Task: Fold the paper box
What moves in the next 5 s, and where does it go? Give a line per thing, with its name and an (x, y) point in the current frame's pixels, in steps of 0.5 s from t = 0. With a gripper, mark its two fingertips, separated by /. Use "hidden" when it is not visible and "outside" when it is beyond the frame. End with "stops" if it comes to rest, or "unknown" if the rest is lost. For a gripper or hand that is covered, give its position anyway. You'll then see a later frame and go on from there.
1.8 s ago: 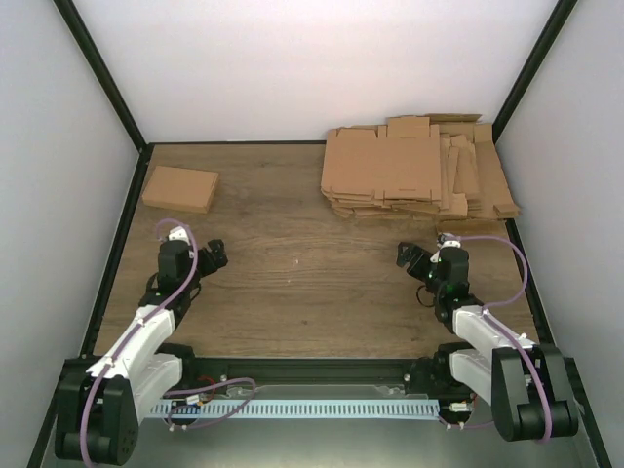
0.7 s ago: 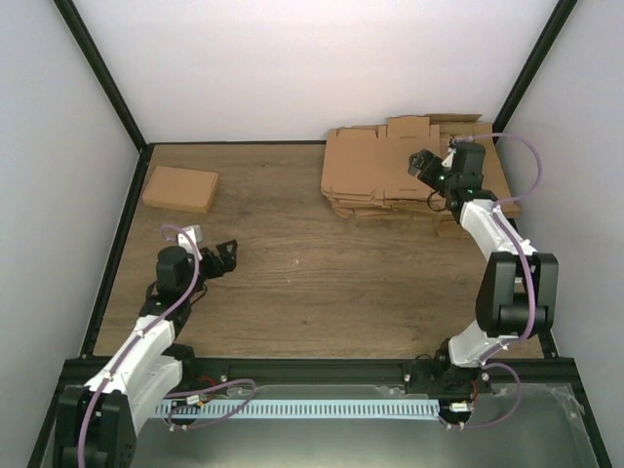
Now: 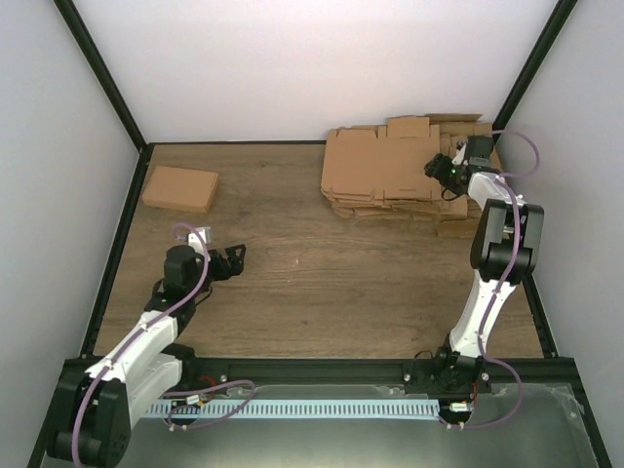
flat cardboard box blank: (381, 163) (378, 163) (374, 163) (369, 161) (367, 159) (367, 161) (369, 162) (371, 163) (369, 164) (364, 164) (349, 158)
robot's right gripper: (426, 167)/(444, 178) (426, 163)/(446, 175) (425, 172)/(437, 180) (420, 170)/(424, 173) (416, 171)/(424, 176) (412, 173)/(418, 179) (415, 173)/(422, 180) (422, 173)/(430, 180) (418, 176)/(425, 183) (415, 180)/(416, 181) (412, 160)/(412, 160)

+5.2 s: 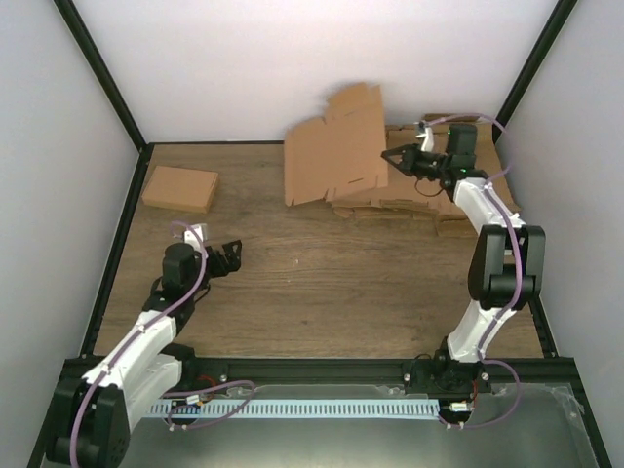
flat cardboard box blank: (337, 153) (310, 215) (306, 255) (306, 265) (307, 267) (308, 269) (310, 268) (313, 261) (318, 249) (321, 249) (322, 255)
robot's left gripper: (212, 247)/(241, 242) (200, 243)/(230, 238) (201, 239)/(229, 230) (220, 257)/(245, 245) (229, 269)/(254, 257) (231, 276)/(254, 263) (240, 272)/(258, 260) (239, 272)/(258, 259) (229, 258)/(251, 247) (249, 272)/(264, 263) (260, 267)/(268, 262)
robot's right gripper: (383, 155)/(383, 155) (366, 219)/(367, 220) (365, 260)/(366, 261) (361, 259)/(372, 265) (367, 250)/(390, 258) (360, 265)/(371, 273) (359, 270)/(365, 275) (361, 269)/(361, 269) (366, 246)/(367, 246) (367, 250)/(368, 250) (368, 259)/(369, 259)

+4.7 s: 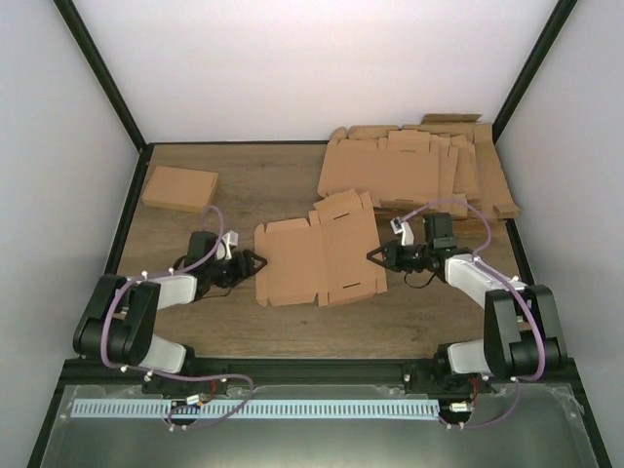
flat cardboard box blank: (322, 254) (322, 255) (319, 252) (317, 248) (314, 246) (313, 245) (312, 246) (311, 246) (310, 247) (305, 249) (289, 256)
robot's left gripper: (254, 269)/(266, 261) (262, 267)/(264, 266) (260, 262)/(260, 262) (260, 249)/(260, 249) (257, 243)/(257, 243) (255, 243)/(255, 243) (253, 243)/(254, 243) (252, 243)/(252, 243) (253, 243)/(253, 243) (251, 243)/(254, 244) (212, 216)/(248, 226)
robot's right gripper: (368, 257)/(368, 257) (368, 259)/(369, 259) (362, 257)/(374, 262) (375, 224)/(399, 227) (371, 223)/(392, 220) (365, 245)/(383, 246) (364, 244)/(375, 247) (365, 246)/(367, 247) (361, 243)/(371, 245) (362, 244)/(363, 244) (346, 246)/(346, 246)

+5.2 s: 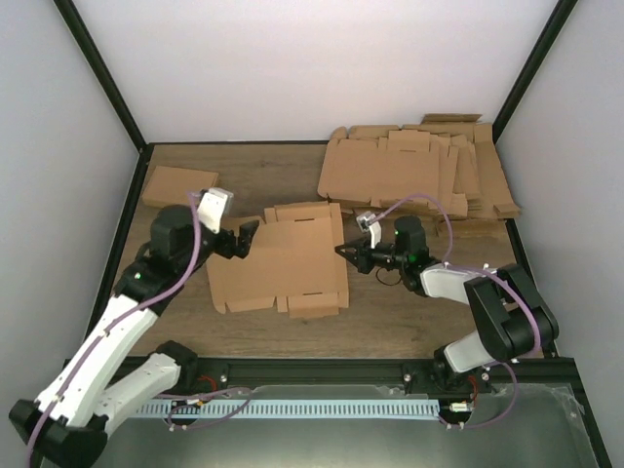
flat cardboard box blank: (280, 261) (278, 265) (273, 270) (272, 271) (272, 271) (272, 272) (272, 272) (276, 276) (278, 274) (290, 270) (309, 265)
robot's left gripper: (223, 208)/(258, 223) (253, 212)/(273, 236) (271, 207)/(284, 234) (260, 190)/(283, 226) (255, 180)/(284, 208) (270, 192)/(287, 215) (281, 210)/(285, 218) (293, 228)/(293, 228) (291, 227)/(291, 227) (283, 217)/(283, 218) (269, 221)/(269, 221)
robot's right gripper: (336, 249)/(337, 249) (333, 251)/(334, 250) (330, 254)/(330, 253) (329, 255)/(329, 254) (329, 255)/(329, 254) (329, 256)/(329, 255) (328, 256)/(329, 255) (331, 254)/(333, 253) (332, 243)/(336, 240) (333, 235)/(334, 234) (332, 214)/(348, 205)

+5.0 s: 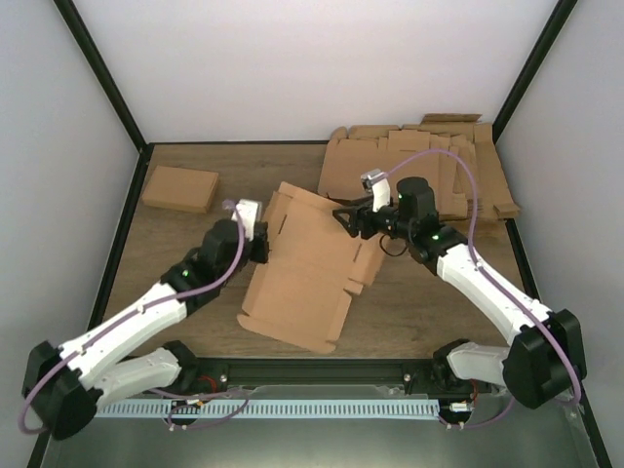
flat cardboard box blank: (310, 264) (316, 270) (317, 271) (312, 269) (304, 264) (299, 261) (297, 264) (295, 272) (298, 283) stops
robot's left gripper: (266, 224)/(266, 224) (262, 244)/(262, 244) (265, 242)/(265, 242) (255, 238)/(255, 238) (245, 240)/(245, 240) (244, 242)/(244, 242) (235, 241)/(247, 245) (221, 198)/(261, 214) (242, 189)/(273, 215) (263, 192)/(287, 222) (269, 198)/(289, 231)
robot's right gripper: (333, 213)/(351, 204) (343, 186)/(364, 197) (352, 186)/(365, 214) (363, 186)/(386, 201) (356, 253)/(373, 253) (353, 247)/(361, 245) (356, 242)/(356, 242) (348, 248)/(350, 247) (346, 244)/(346, 243) stops

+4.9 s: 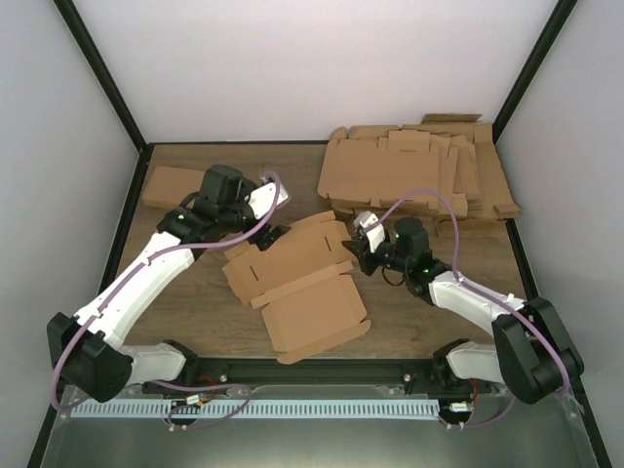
flat cardboard box blank: (299, 285) (297, 287) (299, 287) (300, 287) (299, 289) (296, 292) (296, 295) (295, 297) (295, 294) stops
robot's left gripper: (268, 196)/(289, 228) (272, 202)/(288, 231) (279, 216)/(288, 233) (288, 232)/(289, 234) (292, 236)/(292, 236) (290, 240)/(291, 240) (292, 245)/(292, 245) (297, 247)/(297, 248) (298, 247)/(298, 247) stops
robot's right gripper: (343, 243)/(344, 242) (341, 244)/(342, 243) (341, 244)/(342, 244) (341, 244)/(342, 243) (339, 244)/(348, 234) (350, 235)/(364, 227) (355, 220)/(362, 226) (351, 220)/(356, 235) (349, 222)/(352, 239) (333, 227)/(337, 244) (324, 228)/(327, 239)

